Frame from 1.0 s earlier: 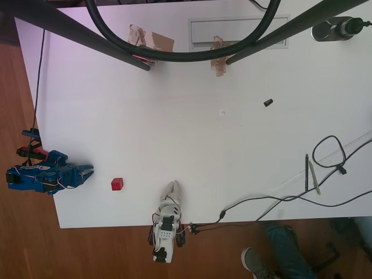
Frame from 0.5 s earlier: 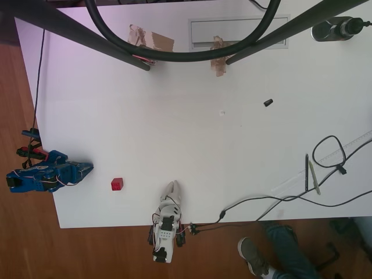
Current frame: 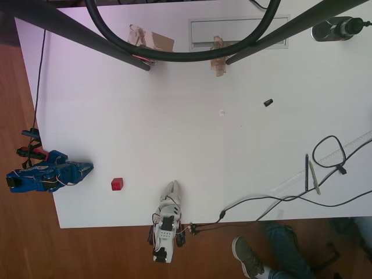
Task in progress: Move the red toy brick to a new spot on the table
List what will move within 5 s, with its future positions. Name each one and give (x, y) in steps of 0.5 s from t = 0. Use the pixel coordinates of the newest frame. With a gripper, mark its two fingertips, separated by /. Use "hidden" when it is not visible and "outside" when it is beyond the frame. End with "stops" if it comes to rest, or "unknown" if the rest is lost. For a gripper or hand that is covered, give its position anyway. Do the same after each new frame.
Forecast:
red toy brick: (117, 184) (117, 184) (117, 184) (117, 184) (117, 184) (117, 184) (117, 188) (131, 175) (144, 161) (155, 156) (159, 156)
gripper: (95, 165)/(95, 165) (95, 165)/(95, 165) (97, 166)/(97, 166) (109, 174)/(109, 174) (126, 193)/(128, 182) (120, 198)/(124, 182) (119, 194)/(121, 186) (131, 181)/(132, 174) (148, 165)/(148, 158) (159, 159)/(160, 153) (162, 161)/(165, 154)

